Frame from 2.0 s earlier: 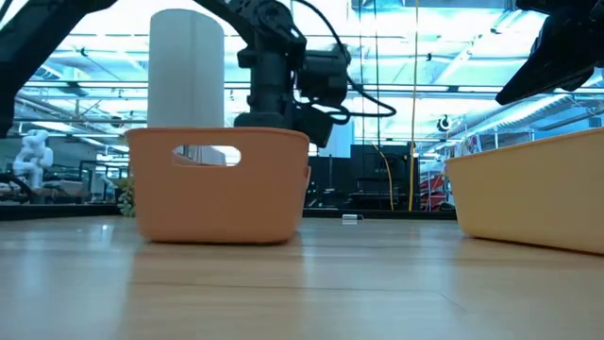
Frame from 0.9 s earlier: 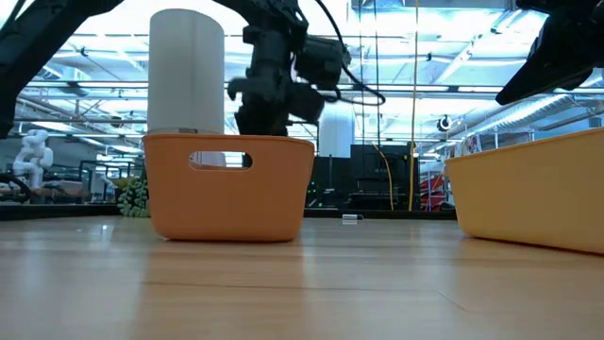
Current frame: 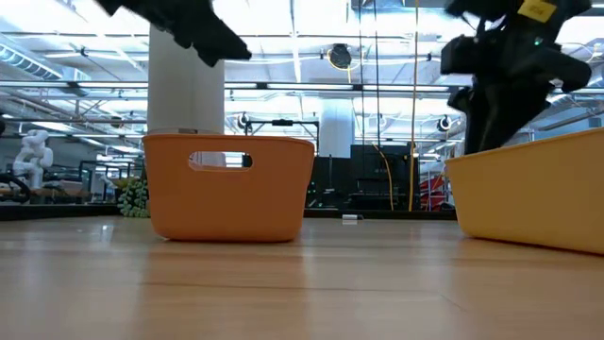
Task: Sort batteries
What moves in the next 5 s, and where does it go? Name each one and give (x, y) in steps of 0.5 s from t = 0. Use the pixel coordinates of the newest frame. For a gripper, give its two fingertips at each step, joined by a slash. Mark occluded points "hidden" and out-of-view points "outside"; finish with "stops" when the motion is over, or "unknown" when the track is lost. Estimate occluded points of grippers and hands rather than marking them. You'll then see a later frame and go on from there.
yellow plastic basket: (552, 193) (552, 193) (499, 190) (431, 189) (420, 192) stops
left gripper: (211, 66)/(251, 57) (205, 71)/(246, 49) (205, 72)/(246, 52) (204, 73)/(245, 55) (203, 74)/(244, 56) (203, 74)/(244, 54) (203, 74)/(244, 51) (220, 89)/(259, 67) (263, 127)/(294, 113) (306, 166)/(330, 159) (338, 185)/(354, 183)
right gripper: (466, 172)/(479, 170) (462, 207)/(487, 207) (437, 198)/(445, 199) (387, 194)/(395, 196) (371, 203)/(380, 204) (370, 199)/(382, 200) (370, 194)/(385, 196) (375, 189)/(391, 191) (387, 182)/(402, 185) (399, 174)/(413, 178) (407, 166)/(420, 171)

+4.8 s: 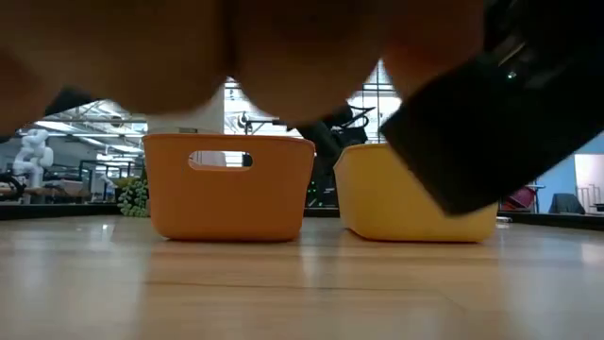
left gripper: (332, 189)/(351, 187) (346, 178)/(357, 176) (324, 98)/(331, 94) outside outside (167, 50)/(209, 30) (172, 77)/(215, 56) (181, 122)/(225, 100) (186, 124)/(232, 100) (190, 115)/(238, 89) (193, 108)/(243, 80)
right gripper: (406, 170)/(420, 175) (409, 161)/(421, 166) (402, 162)/(418, 168) (384, 178)/(404, 184) (378, 199)/(396, 203) (383, 209)/(394, 211) (373, 184)/(380, 186) (354, 141)/(361, 144) (368, 145)/(376, 148) (391, 161)/(398, 163) (410, 175)/(418, 176)

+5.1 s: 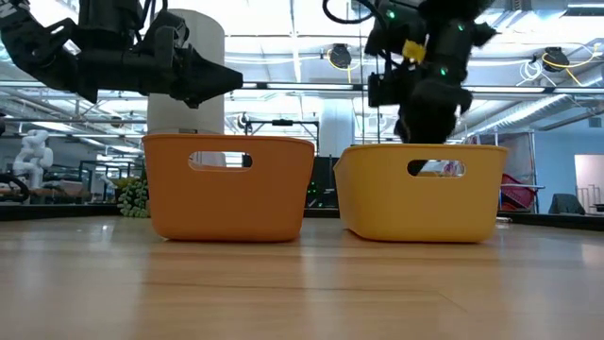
left gripper: (193, 109)/(243, 80) (193, 109)/(243, 80) (193, 109)/(243, 80) (193, 112)/(243, 86) (191, 116)/(242, 93) (191, 117)/(242, 96) (191, 119)/(242, 98) (192, 113)/(243, 90) stops
right gripper: (410, 175)/(419, 176) (440, 156)/(448, 156) (447, 184)/(458, 184) (460, 205)/(477, 204) (473, 216)/(495, 215) (482, 219)/(505, 218) (491, 221)/(515, 221) (484, 219)/(501, 220) (476, 212)/(493, 212) (478, 219)/(497, 218) (481, 216)/(497, 216)

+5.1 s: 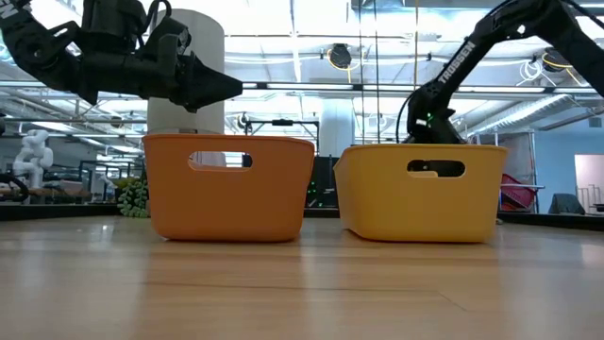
left gripper: (192, 112)/(243, 89) (192, 111)/(243, 87) (193, 111)/(243, 86) (194, 111)/(243, 86) (195, 111)/(243, 84) (197, 107)/(243, 75) stops
right gripper: (481, 215)/(496, 215) (487, 219)/(499, 216) (484, 218)/(496, 216) (487, 219)/(500, 218) (489, 220)/(501, 219) (486, 220)/(497, 219) (479, 219)/(488, 218) (453, 202)/(462, 202) (400, 163)/(408, 164) (379, 173)/(387, 174) (369, 190)/(381, 191)

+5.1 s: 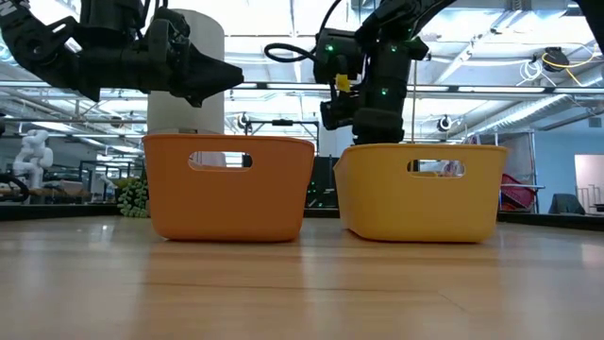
right gripper: (367, 194)/(380, 195) (395, 198)/(410, 199) (422, 203)/(439, 203) (450, 208)/(468, 207) (460, 213)/(479, 212) (470, 218)/(489, 217) (475, 220)/(495, 220) (458, 206)/(477, 205) (449, 204)/(467, 203) (456, 216)/(474, 215) (464, 219)/(478, 218)

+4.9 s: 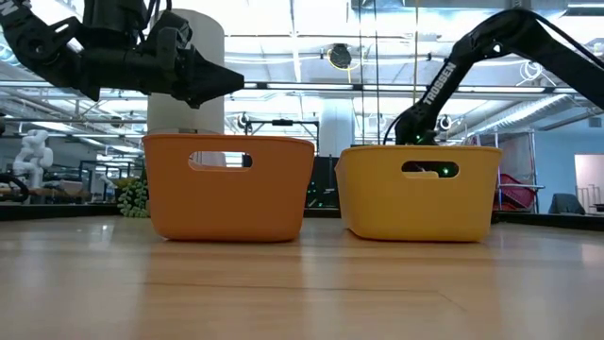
left gripper: (195, 109)/(244, 81) (195, 109)/(244, 81) (195, 109)/(244, 79) (197, 104)/(244, 71) (198, 99)/(244, 64) (199, 94)/(244, 56) (199, 95)/(244, 56) (198, 92)/(243, 49) (164, 79)/(210, 35) (135, 91)/(176, 49) (128, 118)/(170, 77)
right gripper: (467, 220)/(482, 219) (453, 212)/(462, 212) (439, 183)/(446, 182) (427, 180)/(435, 180) (416, 178)/(424, 178) (404, 175)/(412, 177) (402, 196)/(419, 199) (400, 161)/(418, 168) (364, 60)/(416, 67) (400, 67)/(451, 94) (437, 88)/(486, 119)

